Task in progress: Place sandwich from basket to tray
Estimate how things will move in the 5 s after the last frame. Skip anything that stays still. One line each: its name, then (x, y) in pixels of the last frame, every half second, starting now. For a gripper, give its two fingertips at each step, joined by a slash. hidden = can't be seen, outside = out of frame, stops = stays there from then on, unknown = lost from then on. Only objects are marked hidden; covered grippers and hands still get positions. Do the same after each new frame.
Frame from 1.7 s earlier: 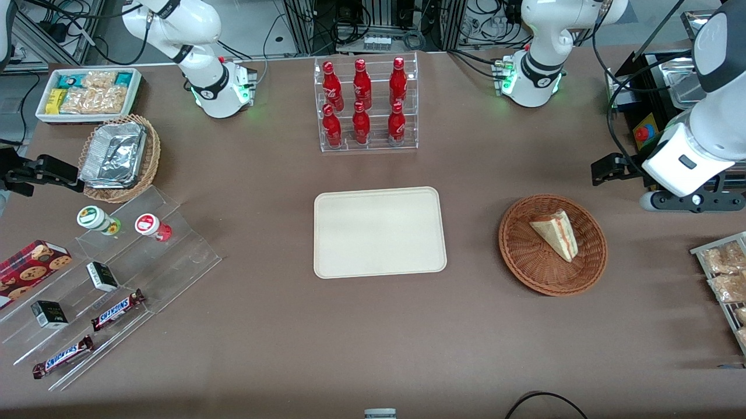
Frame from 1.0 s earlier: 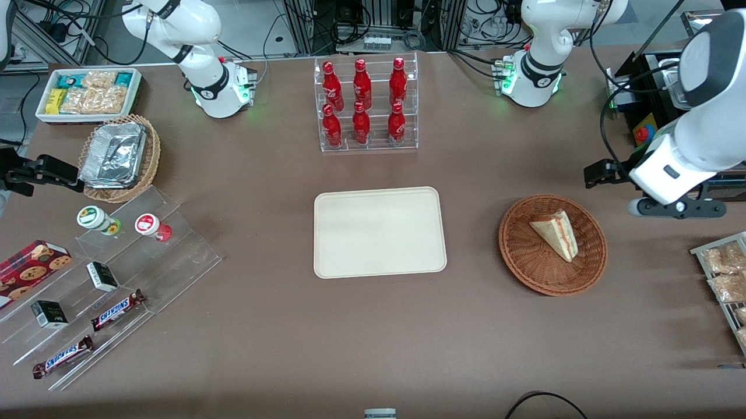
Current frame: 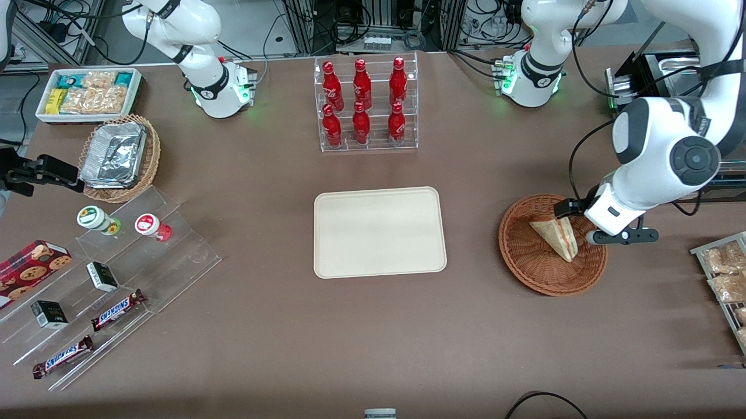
wrapped triangular sandwich: (556, 234) (556, 234) (556, 234) (556, 234) (556, 234) (556, 234) (545, 233) (488, 232) (438, 230) (402, 230) (385, 231)
gripper: (560, 215)/(596, 213) (556, 226)/(587, 212) (552, 233)/(578, 214) (549, 231)/(574, 213) (546, 232)/(570, 214) (551, 228)/(560, 220) (544, 222)/(549, 219) (483, 213)/(489, 211) (433, 211)/(439, 210) (399, 213)/(405, 212) (381, 216)/(386, 215)

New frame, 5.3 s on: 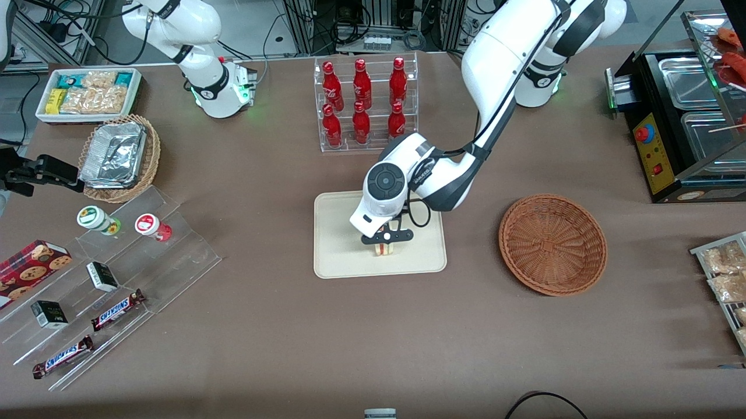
gripper: (381, 217)/(386, 216) (382, 219)/(387, 218) (375, 220)/(392, 218) (366, 221)/(397, 216) (371, 213)/(405, 210) (402, 222)/(440, 220) (452, 226)/(491, 225) (511, 224)/(552, 224) (562, 197)/(606, 197) (580, 172)/(626, 173) (604, 164)/(652, 165)

